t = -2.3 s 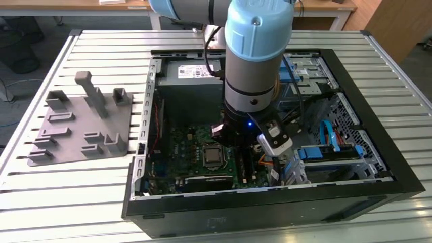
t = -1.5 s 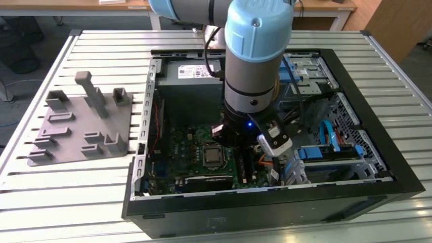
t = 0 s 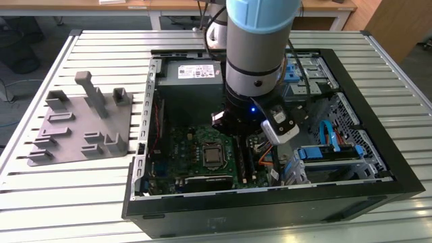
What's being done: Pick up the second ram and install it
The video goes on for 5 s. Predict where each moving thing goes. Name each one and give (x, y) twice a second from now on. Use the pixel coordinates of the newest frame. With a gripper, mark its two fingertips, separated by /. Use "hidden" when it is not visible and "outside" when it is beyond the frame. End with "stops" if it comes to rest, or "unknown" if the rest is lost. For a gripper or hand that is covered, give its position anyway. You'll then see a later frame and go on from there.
gripper: (245, 144)/(240, 144) (244, 138)/(244, 138) (244, 137)/(244, 137) (244, 137)/(244, 137) (244, 137)/(244, 138) (244, 137)/(244, 137) (243, 135)/(243, 135) (241, 131)/(241, 131) (240, 128)/(240, 128) stops

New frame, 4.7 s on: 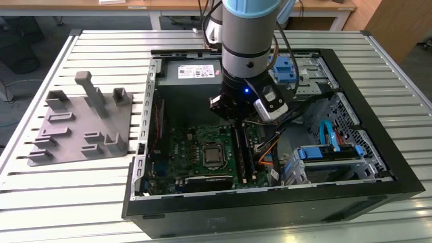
gripper: (239, 127)/(239, 127) (238, 129)/(238, 129) (238, 131)/(238, 131) (238, 129)/(238, 129) (239, 129)/(239, 129) (240, 136)/(240, 136) (241, 143)/(241, 143) (243, 151)/(242, 151) (244, 159)/(244, 159) (244, 163)/(244, 164) (244, 166)/(244, 166)

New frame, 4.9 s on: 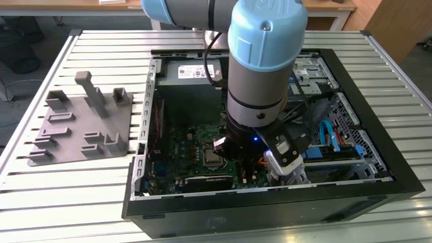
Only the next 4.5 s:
gripper: (244, 166)/(244, 166) (244, 168)/(244, 168) (244, 168)/(244, 168) (245, 165)/(245, 165) (245, 160)/(245, 160) (243, 150)/(243, 150) (241, 140)/(241, 140) (242, 137)/(242, 137) (243, 132)/(243, 132) (243, 131)/(243, 131)

